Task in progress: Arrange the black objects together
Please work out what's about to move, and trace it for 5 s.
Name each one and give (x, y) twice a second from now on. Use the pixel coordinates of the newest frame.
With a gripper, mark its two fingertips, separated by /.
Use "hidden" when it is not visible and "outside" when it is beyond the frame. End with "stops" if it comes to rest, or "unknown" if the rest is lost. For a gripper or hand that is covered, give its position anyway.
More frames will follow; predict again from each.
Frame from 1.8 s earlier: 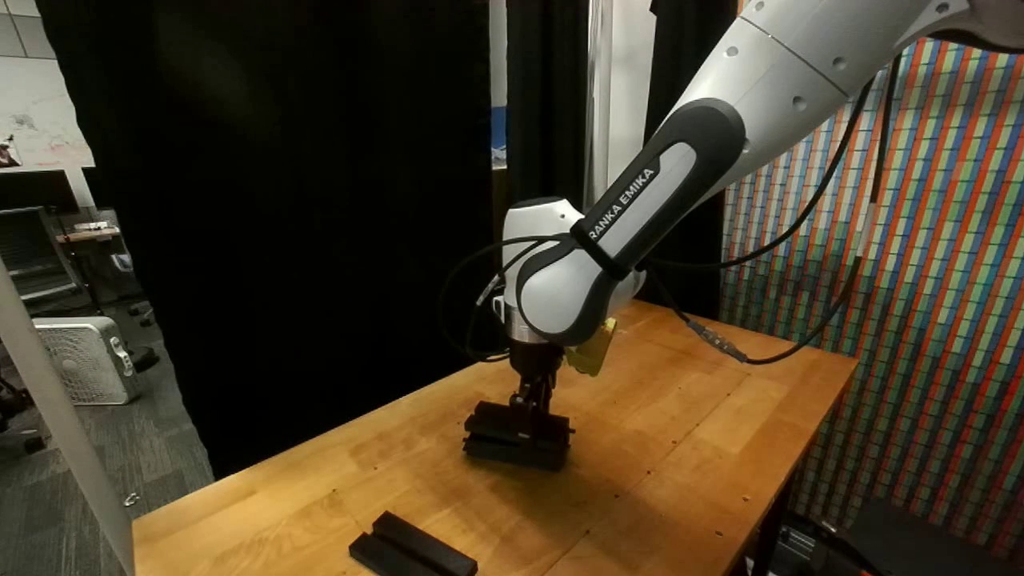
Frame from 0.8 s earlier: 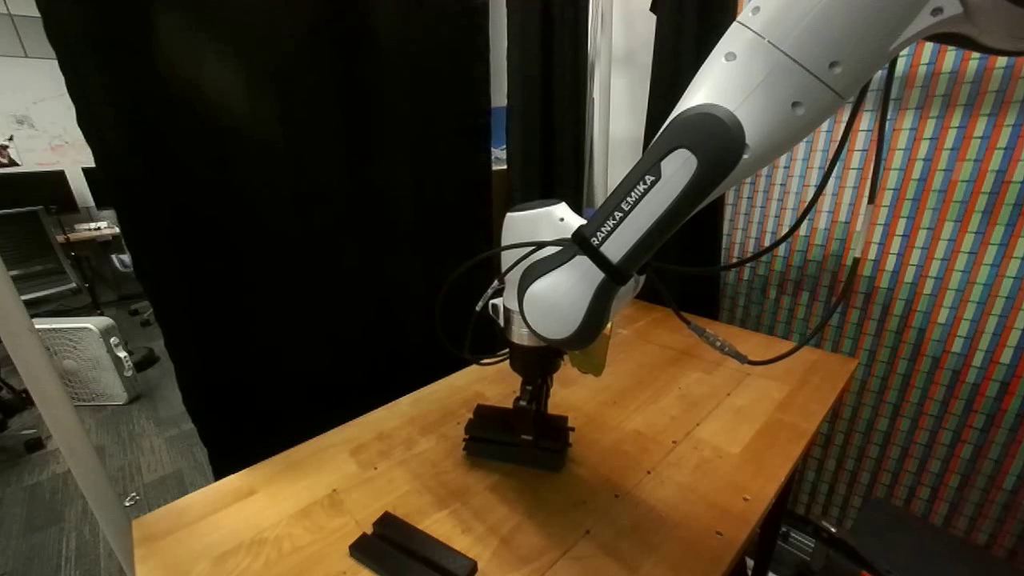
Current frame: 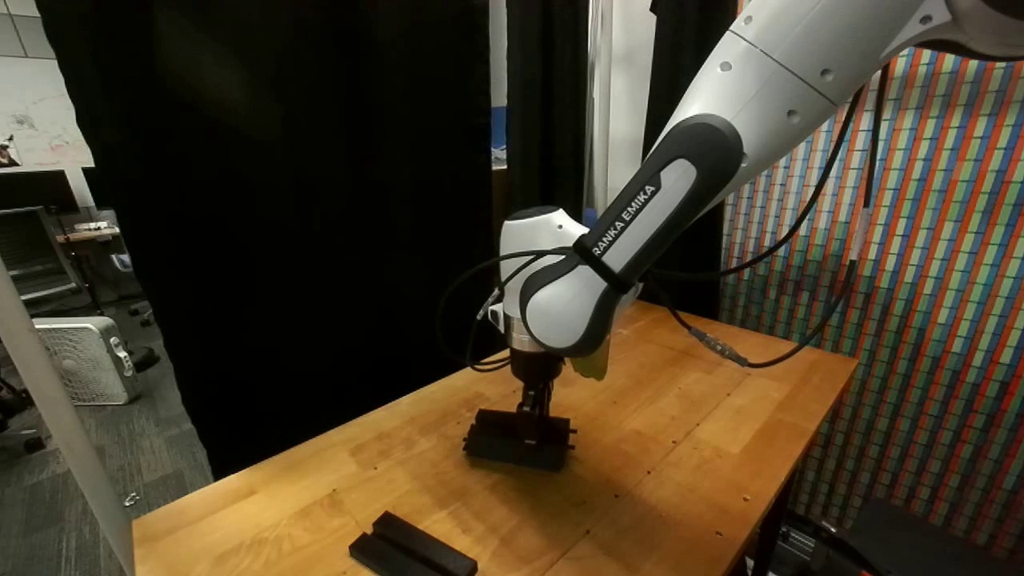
gripper: (542, 422)/(535, 449) (544, 419)/(536, 447) (548, 411)/(537, 447) (553, 399)/(534, 435) (529, 420)/(491, 461) (476, 481)/(422, 538) (466, 523)/outside (460, 509)/(412, 566) (444, 511)/(391, 565) (436, 528)/outside (438, 538)/outside

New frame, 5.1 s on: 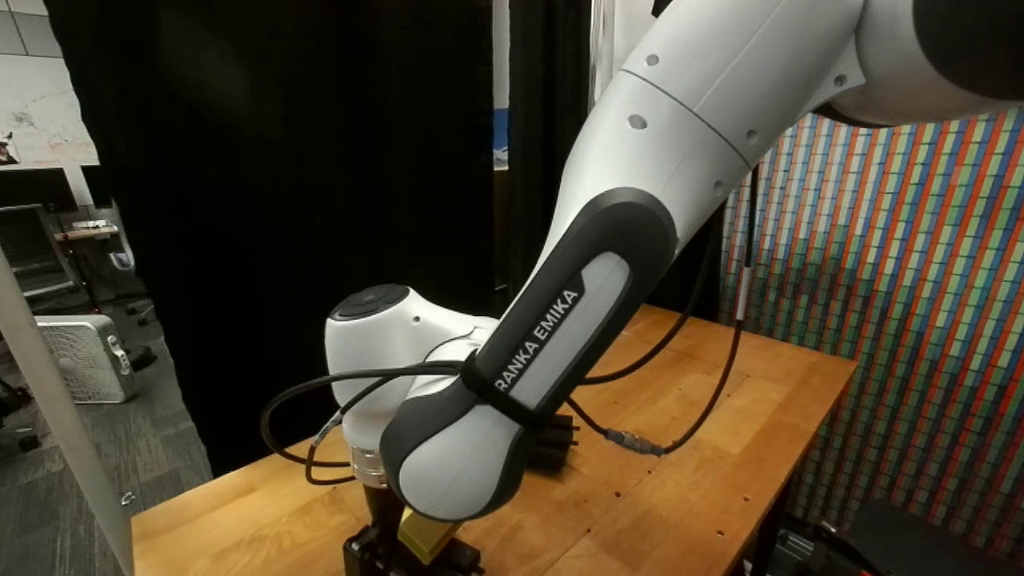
black ridged bar: (413, 552) (413, 552) (414, 552) (418, 550) (418, 551) (421, 550) (425, 536) (429, 499) (433, 461) (451, 436) (485, 424)
gripper: (439, 533)/outside (441, 521)/outside (441, 508)/(393, 564) (446, 502)/(399, 556) (444, 509)/(396, 565) (447, 510)/(399, 565) (444, 520)/(409, 559) (454, 505)/(421, 543) (455, 449)/(423, 486) (474, 406)/(456, 440) (512, 391)/(500, 419)

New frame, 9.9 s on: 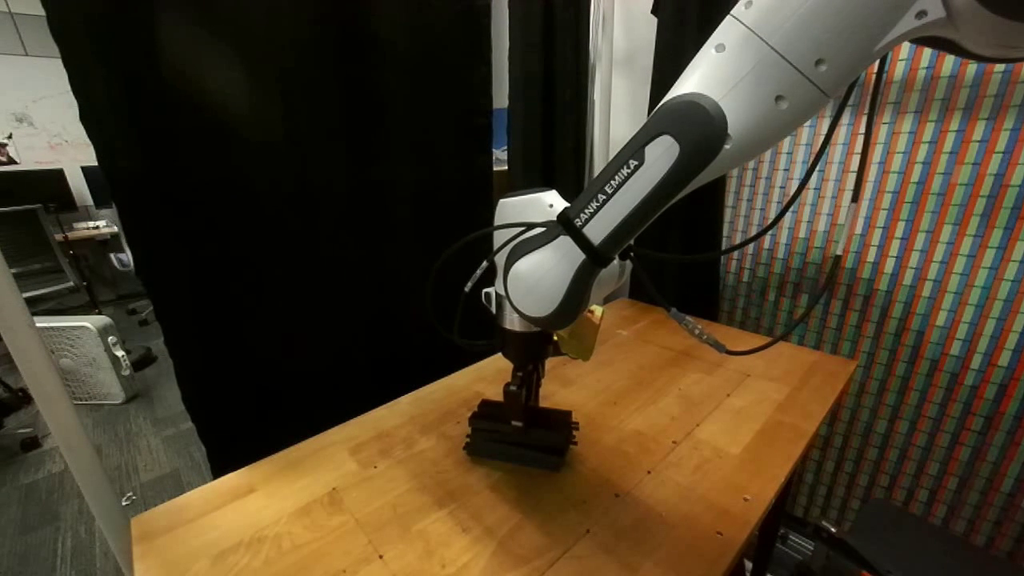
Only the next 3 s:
gripper: (532, 409)/(522, 433) (537, 400)/(523, 434) (554, 370)/(535, 401) (632, 296)/(597, 322) (732, 254)/(687, 269) (806, 253)/(760, 265) (893, 277)/(855, 296)

